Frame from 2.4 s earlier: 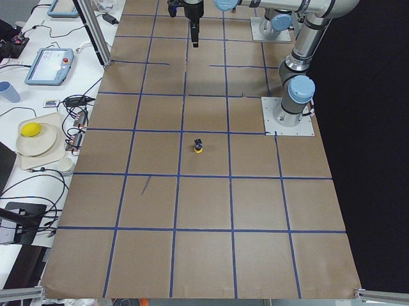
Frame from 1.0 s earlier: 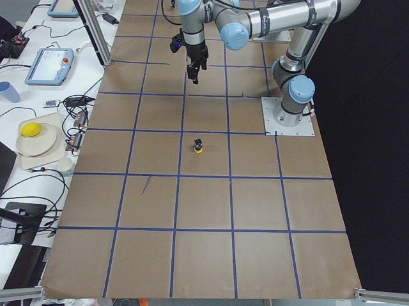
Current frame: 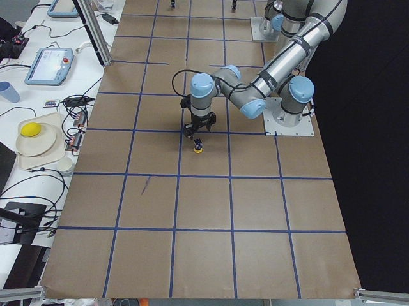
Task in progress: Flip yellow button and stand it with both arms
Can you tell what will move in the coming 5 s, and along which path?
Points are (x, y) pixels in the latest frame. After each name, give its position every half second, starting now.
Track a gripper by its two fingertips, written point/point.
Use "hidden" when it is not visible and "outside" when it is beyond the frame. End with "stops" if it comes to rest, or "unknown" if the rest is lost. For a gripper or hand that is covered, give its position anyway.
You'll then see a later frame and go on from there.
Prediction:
yellow push button with black body: (198, 146) (198, 146) (198, 146) (198, 143) (198, 138) (197, 111) hidden hidden hidden hidden hidden
robot's left gripper: (193, 139)/(208, 130) (192, 143)/(208, 137) (192, 146)/(207, 140) (196, 145)/(203, 143) (196, 140)/(202, 138) (194, 114)/(199, 110) (199, 74)/(203, 69) (201, 34)/(204, 28) (201, 9)/(203, 3) outside outside

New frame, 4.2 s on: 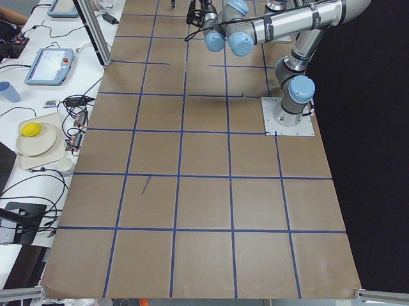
robot's left gripper: (201, 2)/outside outside outside outside outside outside outside outside outside (208, 17)/outside (208, 47)/(212, 27)

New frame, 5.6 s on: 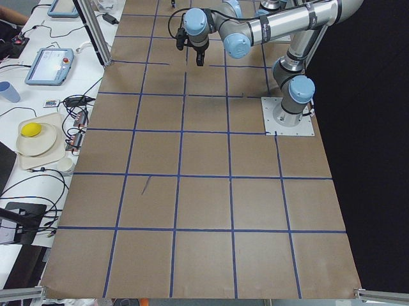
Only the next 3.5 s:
robot's left gripper: (200, 63)/(201, 45) (198, 48)/(200, 34) (195, 43)/(199, 30) (185, 42)/(188, 29) (183, 46)/(186, 33) (183, 45)/(186, 33) stops
robot's right gripper: outside outside (202, 3)/(199, 1) (203, 1)/outside outside outside outside outside

